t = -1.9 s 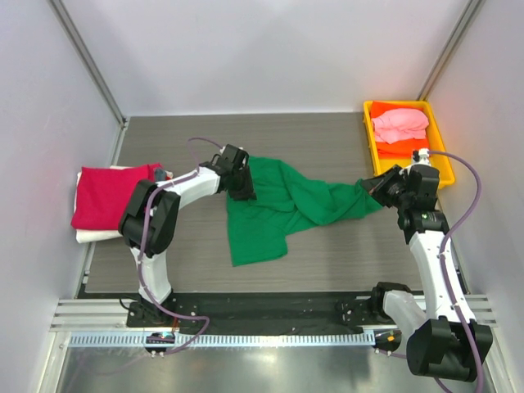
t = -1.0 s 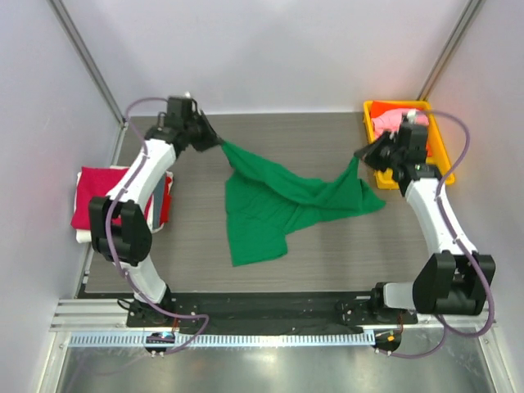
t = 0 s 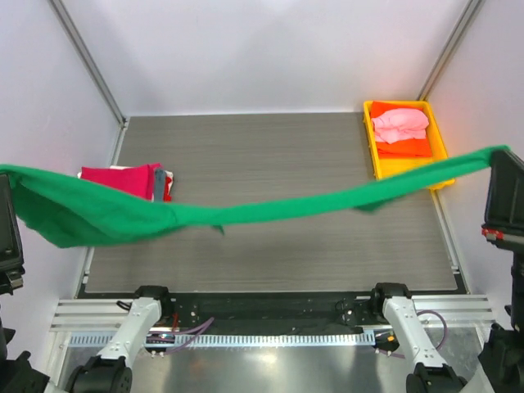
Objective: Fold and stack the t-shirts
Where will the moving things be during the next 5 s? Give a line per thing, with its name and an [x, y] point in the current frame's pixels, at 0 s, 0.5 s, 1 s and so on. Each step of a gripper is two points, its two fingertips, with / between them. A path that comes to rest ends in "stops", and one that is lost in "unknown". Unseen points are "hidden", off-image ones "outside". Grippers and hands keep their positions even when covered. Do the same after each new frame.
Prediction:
green t-shirt: [205, 206] [258, 208] [249, 98] [269, 123] [272, 165] [270, 178] [270, 183] [270, 178] [271, 173] stops
robot's left gripper: [6, 155]/[6, 155] [151, 70]/[152, 70] [149, 6]/[149, 6] [193, 144]/[193, 144] [198, 207]/[198, 207] [191, 221]/[191, 221] [193, 229]/[193, 228] [193, 193]/[193, 193] [197, 171]/[198, 171] [198, 155]/[198, 155] [203, 152]/[203, 152]
robot's right gripper: [498, 134]/[498, 134] [399, 100]/[399, 100] [406, 60]/[406, 60] [364, 155]/[364, 155] [356, 204]/[356, 204] [361, 219]/[361, 219] [361, 226]/[361, 226] [363, 204]/[363, 204] [360, 193]/[360, 193] [360, 185]/[360, 185] [359, 184]/[359, 184]

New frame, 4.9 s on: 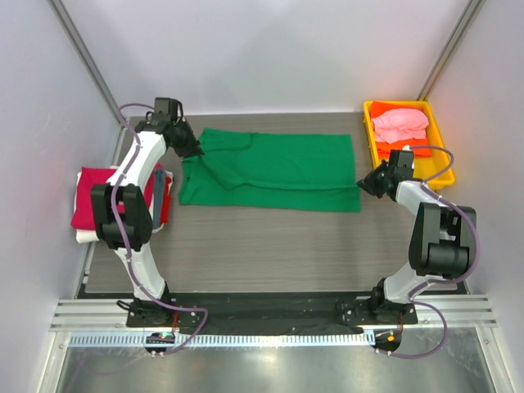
green t-shirt: [271, 170] [271, 170] [271, 170] [271, 170] [271, 170] [282, 174] [288, 180] [289, 182] [289, 181] [288, 178] [275, 205]
robot's left gripper: [203, 153]/[203, 153] [202, 148]/[208, 144] [195, 169]/[217, 155] [196, 200]/[216, 184] [194, 197]/[213, 181] [194, 208]/[213, 192] [202, 217]/[212, 207] [202, 212]/[209, 203] [206, 204]/[206, 204] [199, 154]/[199, 154] [187, 226]/[187, 226]
robot's right gripper: [359, 184]/[359, 184] [356, 177]/[361, 182] [359, 195]/[365, 204] [356, 206]/[360, 216] [359, 206]/[360, 210] [369, 213]/[369, 213] [376, 229]/[376, 229] [376, 229]/[376, 229] [375, 229]/[375, 229] [391, 174]/[391, 174] [373, 230]/[373, 230]

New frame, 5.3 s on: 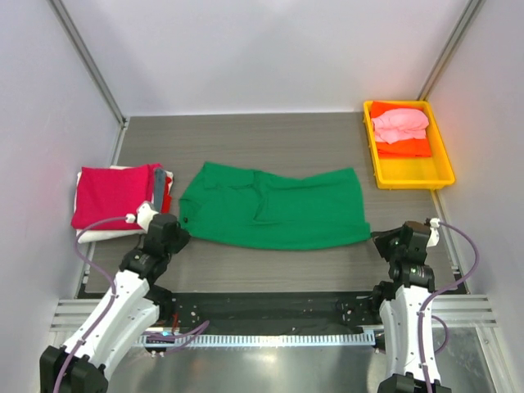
robot's left gripper: [185, 232]/[185, 232] [185, 238]/[186, 237] [177, 233]/[192, 221] [195, 200]/[209, 192] [204, 187]/[214, 182] [201, 187]/[210, 183] [206, 185]/[208, 184] [207, 179]/[208, 179] [208, 159]/[208, 159] [210, 143]/[210, 143] [208, 139]/[209, 139]
robot's right gripper: [373, 235]/[373, 235] [373, 242]/[374, 242] [377, 226]/[383, 237] [372, 195]/[377, 202] [363, 181]/[369, 188] [363, 181]/[370, 188] [363, 181]/[370, 188] [359, 179]/[366, 186] [354, 164]/[362, 170] [351, 164]/[360, 170] [349, 168]/[351, 169]

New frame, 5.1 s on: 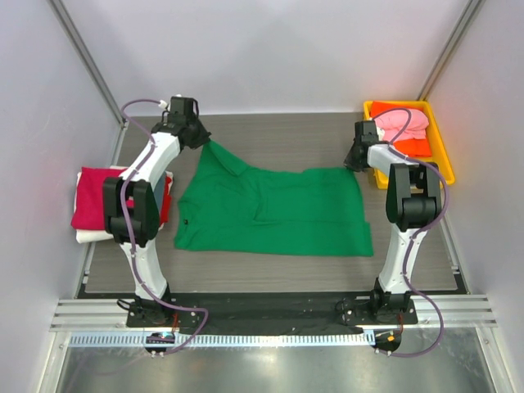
green t-shirt: [272, 209] [272, 209] [272, 209] [272, 209] [272, 208] [272, 212] [272, 220] [274, 223] stops
robot's left gripper: [208, 139]/[209, 139] [208, 140]/[208, 140] [208, 140]/[208, 140] [209, 141]/[210, 141] [206, 141]/[206, 141] [201, 151]/[201, 151] [200, 175]/[201, 175] [199, 188]/[199, 188] [199, 208]/[200, 208] [201, 219]/[201, 219] [199, 215]/[200, 215]
robot's right gripper: [350, 168]/[350, 168] [354, 168]/[354, 168] [353, 167]/[359, 170] [356, 168]/[356, 168] [360, 160]/[360, 160] [364, 172]/[364, 172] [371, 201]/[371, 201] [370, 212]/[370, 212] [363, 213]/[374, 221] [303, 213]/[312, 217] [252, 229]/[258, 233]

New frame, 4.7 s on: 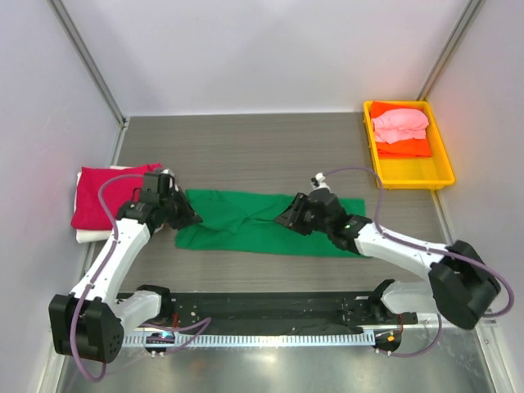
robot's left gripper: [201, 219]/[201, 219] [199, 213]/[199, 213] [199, 212]/[199, 212] [199, 212]/[199, 212] [199, 212]/[199, 212] [199, 221]/[199, 221] [200, 238]/[200, 238] [194, 248]/[206, 239] [196, 251]/[206, 240] [196, 255]/[205, 242] [201, 239]/[208, 226]
robot's right gripper: [275, 221]/[281, 224] [239, 227]/[245, 230] [236, 230]/[241, 233] [231, 228]/[234, 230] [236, 230]/[236, 230] [241, 228]/[241, 228] [244, 230]/[245, 230] [246, 228]/[254, 231] [272, 220]/[275, 220] [327, 243]/[327, 243] [331, 247]/[331, 247]

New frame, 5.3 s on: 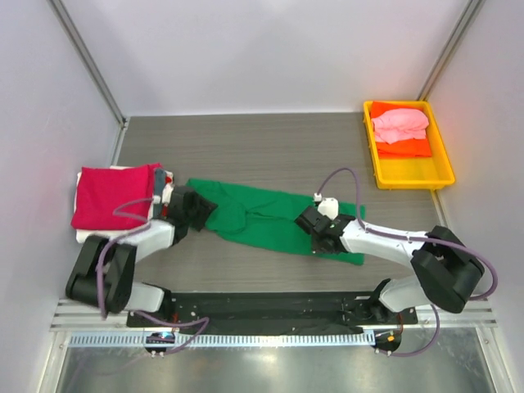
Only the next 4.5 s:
green t-shirt: [277, 221] [267, 218] [265, 210] [265, 210] [268, 203] [271, 196] stops
robot's left gripper: [207, 217]/[215, 205] [242, 149]/[249, 140] [240, 141]/[250, 131] [215, 165]/[231, 153] [215, 209]/[232, 201] [210, 238]/[227, 229] [221, 255]/[237, 247] [232, 264]/[242, 259] [235, 264]/[243, 259] [242, 264]/[242, 263]
robot's right gripper: [321, 248]/[321, 248] [237, 267]/[246, 266] [280, 191]/[293, 196] [299, 176]/[310, 183] [299, 157]/[299, 157] [300, 153]/[309, 159] [311, 235]/[320, 239] [303, 259]/[312, 263] [301, 264]/[302, 264] [302, 264]/[302, 264]

